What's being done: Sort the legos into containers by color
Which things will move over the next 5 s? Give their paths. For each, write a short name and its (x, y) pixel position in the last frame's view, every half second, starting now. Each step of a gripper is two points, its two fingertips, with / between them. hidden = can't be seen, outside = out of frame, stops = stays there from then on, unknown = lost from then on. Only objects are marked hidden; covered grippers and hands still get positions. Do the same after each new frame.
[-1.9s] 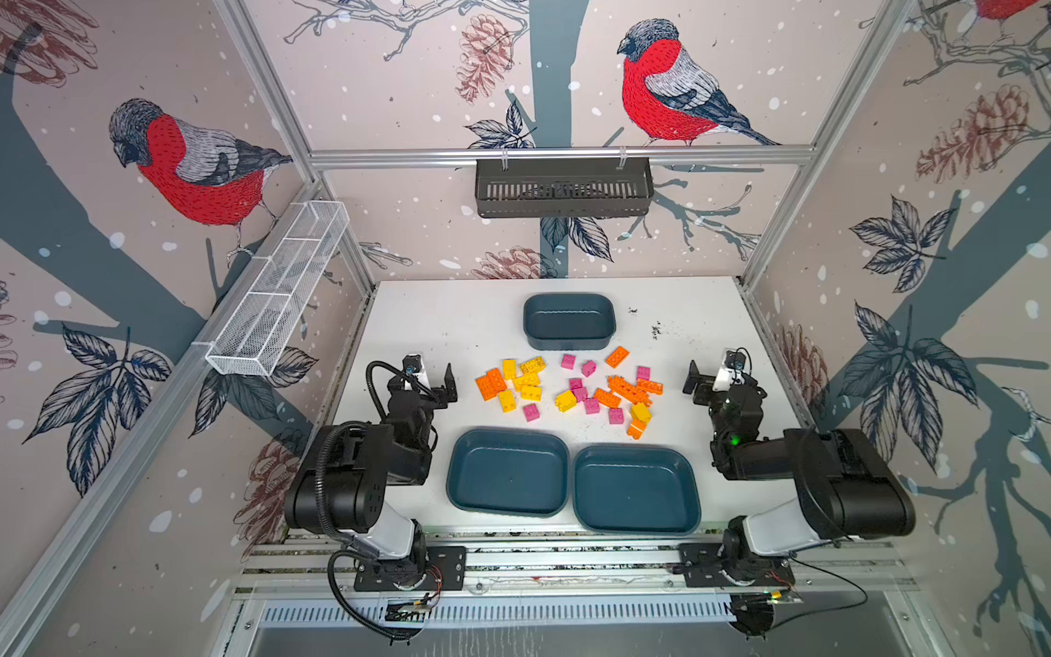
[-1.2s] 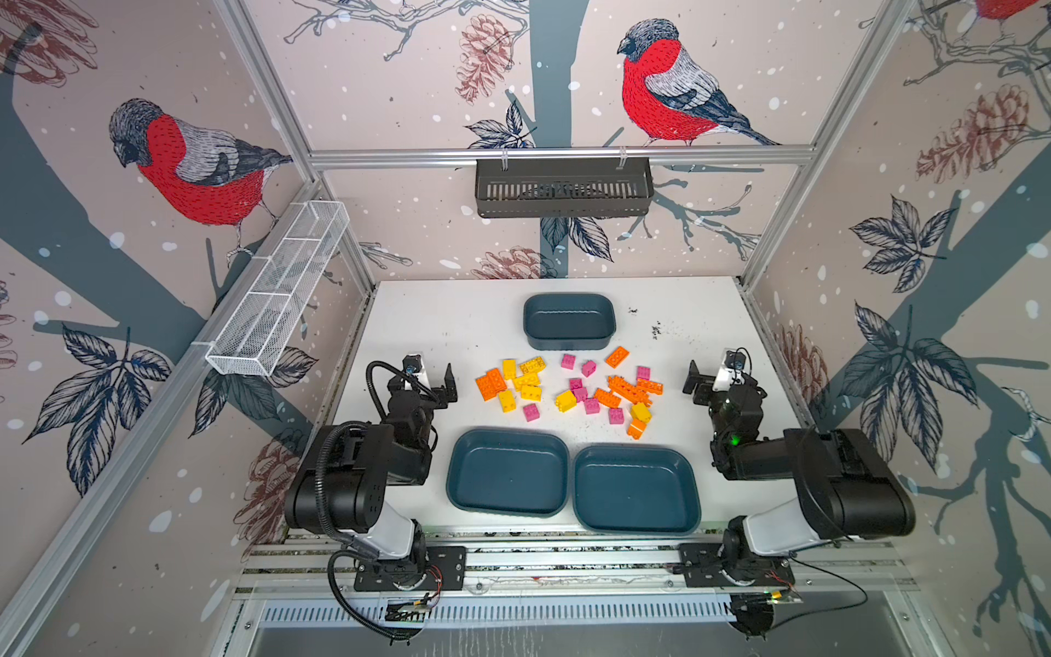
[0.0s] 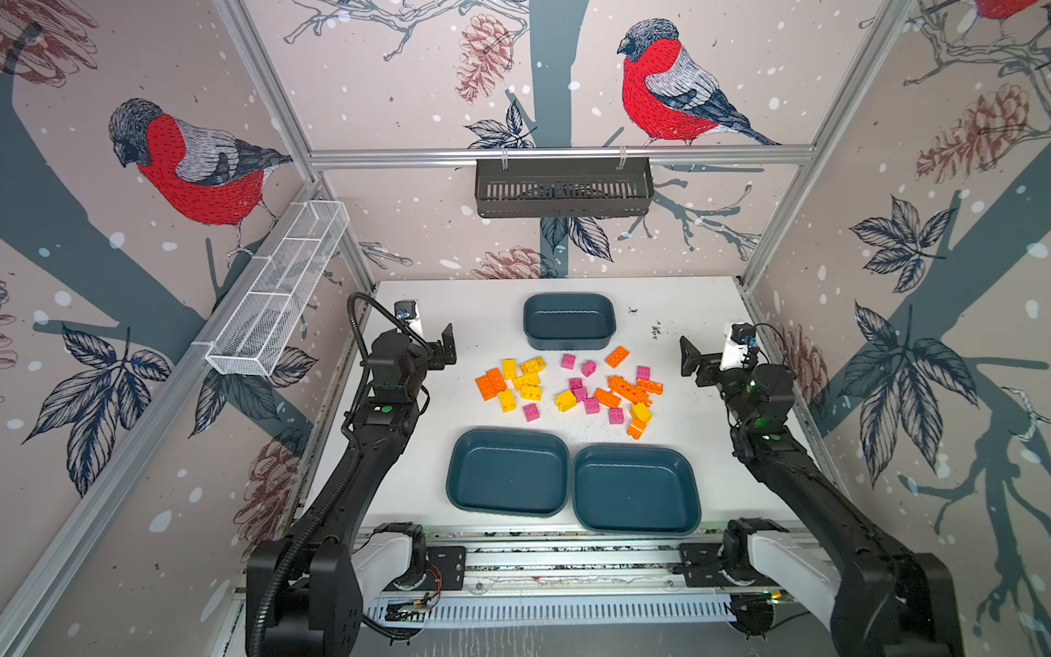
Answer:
robot's left gripper: (406, 326)/(450, 326) (442, 367)/(478, 374) (464, 386)/(490, 385) (472, 388)/(491, 385) (463, 388)/(480, 386) (465, 390)/(482, 387) (466, 389)/(485, 381) (465, 392)/(483, 379) (469, 389)/(486, 379) (470, 390)/(481, 384) (467, 372)/(479, 368)
robot's right gripper: (683, 339)/(726, 335) (633, 368)/(664, 348) (610, 390)/(638, 367) (609, 393)/(637, 370) (610, 394)/(638, 371) stops

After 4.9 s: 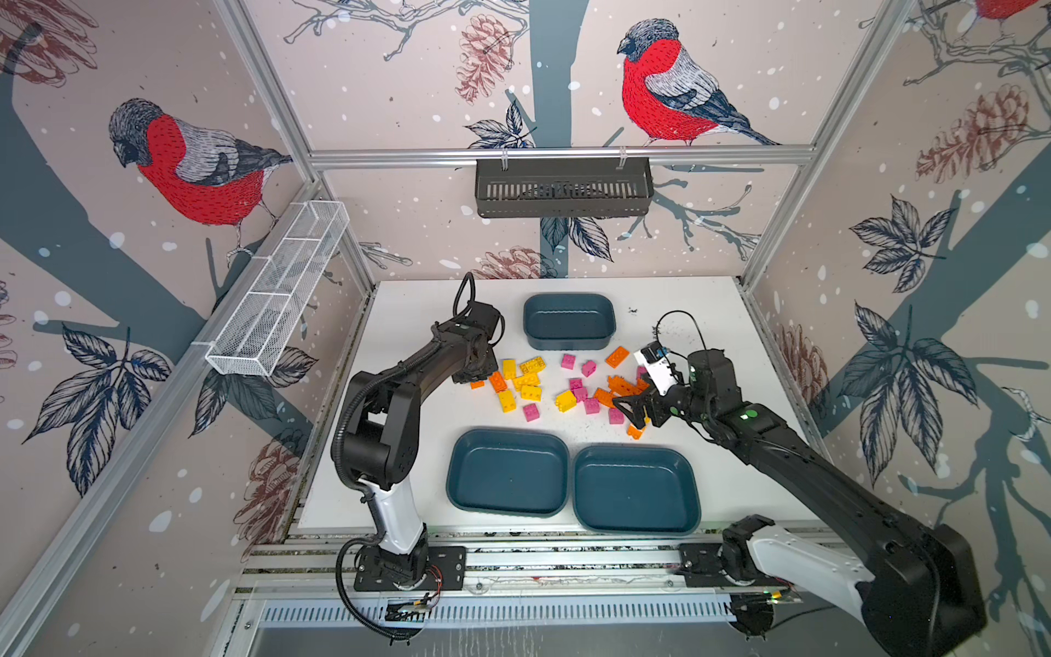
orange lego brick: (476, 379) (503, 354) (530, 329) (542, 323) stops
orange lego brick: (496, 379) (496, 379) (496, 379) (496, 379) (496, 379) (496, 379) (496, 379) (496, 382) (517, 335) (543, 320) (563, 319)
robot's left gripper: (468, 374)/(480, 371) (476, 373)/(489, 370) (524, 320)/(536, 320) (538, 314)/(556, 314) (511, 321)/(535, 320) (475, 367)/(496, 362) (484, 375)/(503, 369) (489, 380)/(501, 376) (501, 327)/(513, 324) (540, 308)/(552, 306) (522, 314)/(549, 311)
robot's right gripper: (614, 400)/(642, 377) (617, 391)/(645, 369) (618, 386)/(647, 365) (624, 380)/(653, 359) (625, 378)/(654, 357) (622, 380)/(650, 359) (622, 381)/(649, 360) (620, 387)/(645, 364) (621, 386)/(646, 363) (625, 379)/(652, 357) (628, 379)/(656, 357)

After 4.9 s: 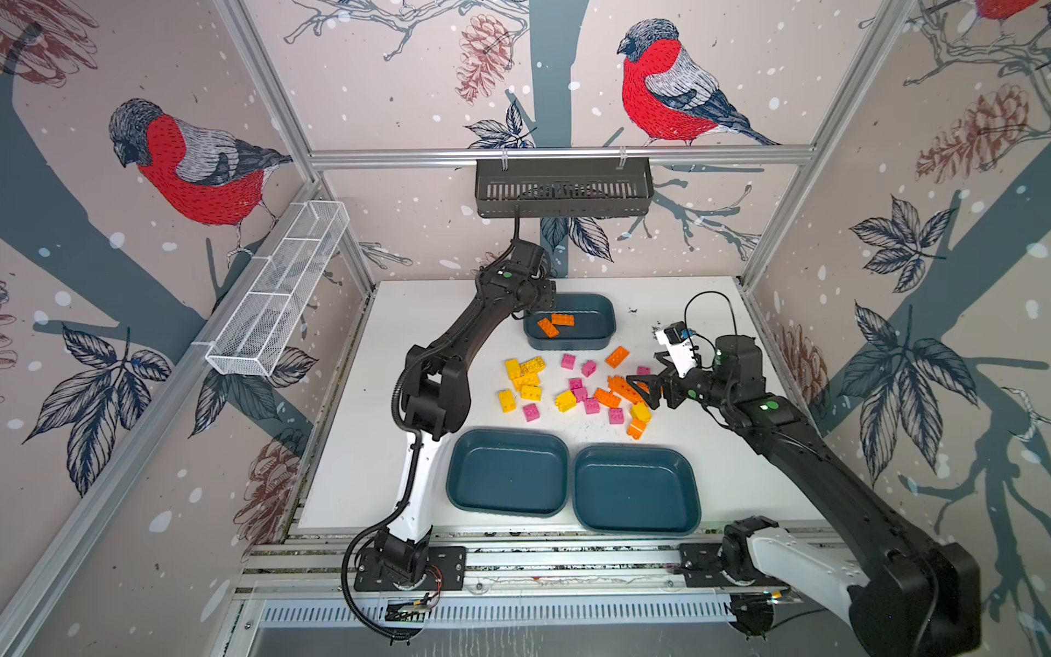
yellow lego brick: (507, 399) (507, 399) (507, 397) (502, 401) (485, 434) (483, 471) stops
robot's left gripper: (529, 301)/(554, 299) (496, 384)/(523, 380) (497, 402)/(515, 398) (500, 385)/(513, 383) (472, 436)/(488, 434) (472, 428)/(501, 422) (504, 373)/(529, 368) (503, 367)/(522, 363) (498, 372)/(513, 369) (501, 363)/(513, 361) (497, 415)/(512, 414)

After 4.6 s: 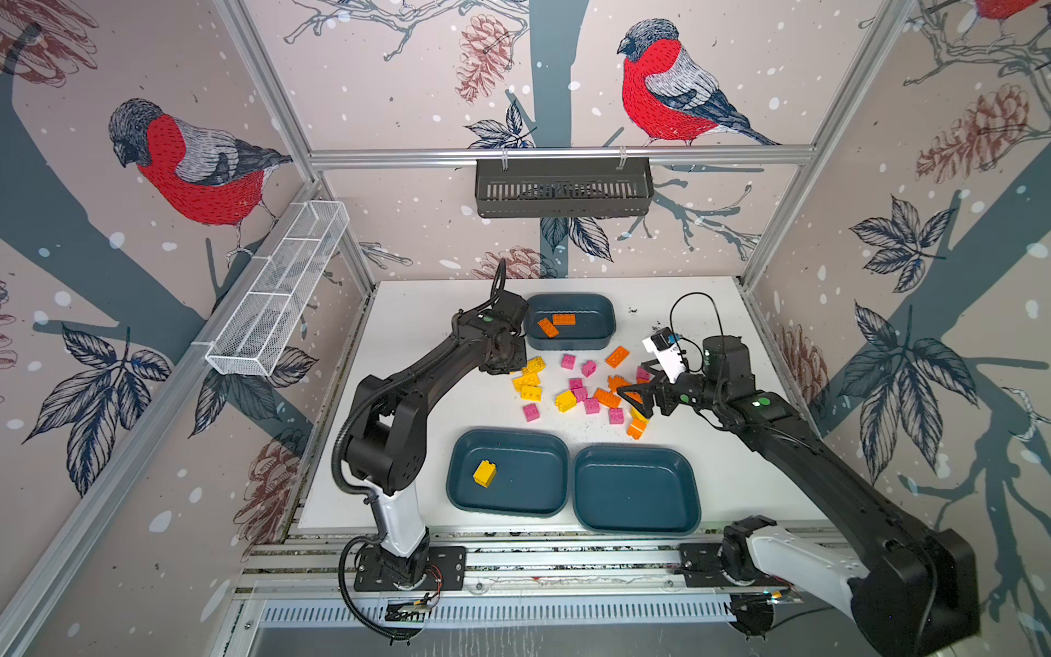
yellow lego brick: (530, 393) (530, 393) (530, 393) (530, 393) (530, 393) (530, 393) (530, 393) hidden hidden (517, 399) (490, 448)
small pink lego brick: (530, 412) (530, 412) (530, 412) (530, 412) (530, 412) (530, 412) (530, 412) (521, 422) (512, 430) hidden hidden
robot's left gripper: (502, 365)/(516, 363) (488, 437)/(504, 436) (462, 451)/(482, 451) (490, 401)/(520, 400) (521, 369)/(547, 376) (515, 377)/(539, 373) (515, 392)/(533, 378) (518, 406)/(531, 395) (521, 397)/(528, 392) (513, 374)/(523, 371) (489, 446)/(501, 443)

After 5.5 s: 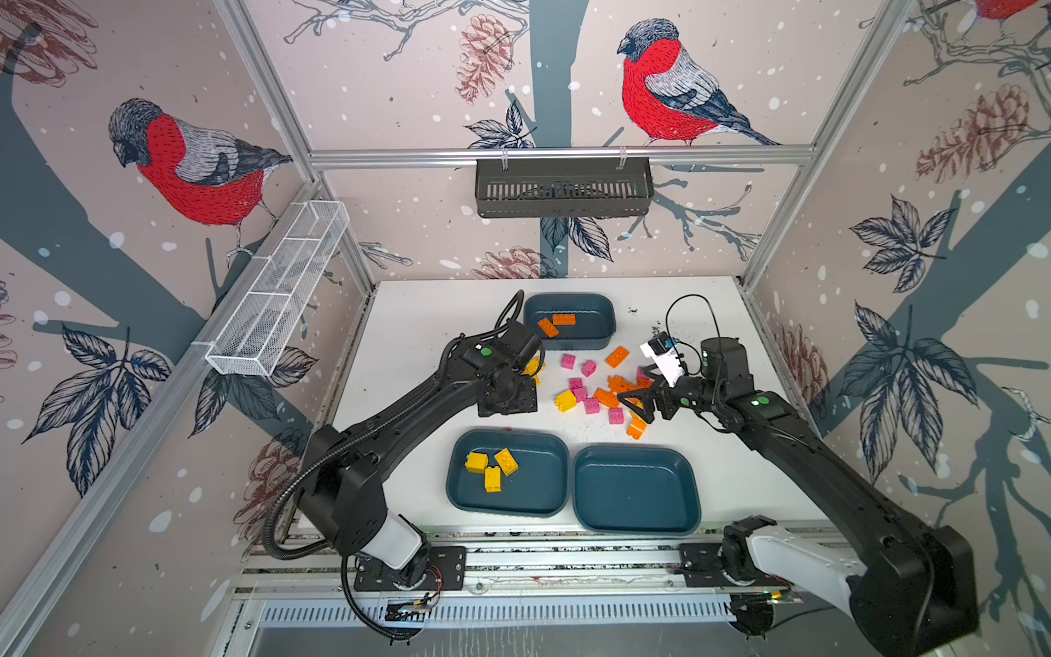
long yellow lego brick: hidden hidden hidden (522, 380) (519, 379) hidden (473, 473) (471, 488) stops
robot's left gripper: (497, 408)/(529, 405) (507, 374)/(532, 388) (514, 373)/(533, 388) (524, 376)/(533, 384) (524, 379)/(533, 387) (516, 443)/(524, 454) (481, 464)/(487, 477) (488, 428)/(503, 453) (517, 365)/(534, 386) (523, 353)/(539, 373) (534, 361)/(542, 372)

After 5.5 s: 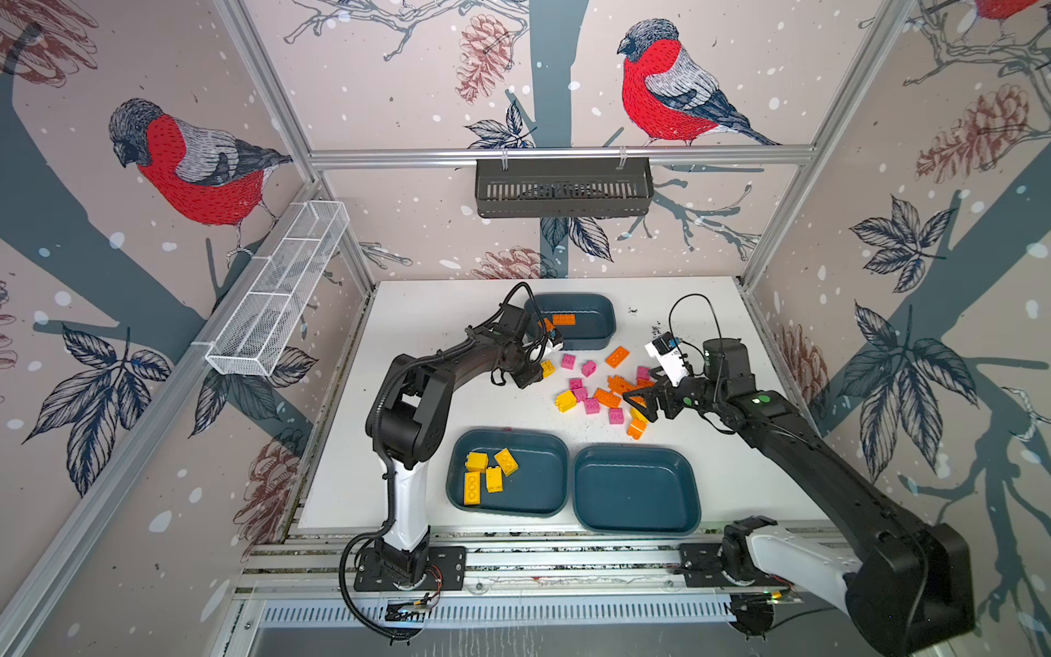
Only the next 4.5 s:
long yellow lego brick: (542, 370) (543, 423) (523, 480) (517, 491) stops
robot's left gripper: (535, 369)/(542, 378) (535, 412)/(540, 424) (514, 460)/(522, 487) (514, 387)/(530, 414) (500, 369)/(522, 394) (501, 382)/(526, 400) (516, 389)/(544, 403) (552, 385)/(576, 404) (561, 393)/(575, 407) (559, 389)/(568, 398)
robot's right gripper: (624, 396)/(649, 374) (621, 398)/(644, 376) (617, 401)/(639, 378) (620, 395)/(644, 373) (617, 386)/(642, 367) (614, 367)/(641, 352) (612, 360)/(637, 345) (624, 361)/(651, 347) (629, 367)/(655, 353) (630, 371)/(656, 357)

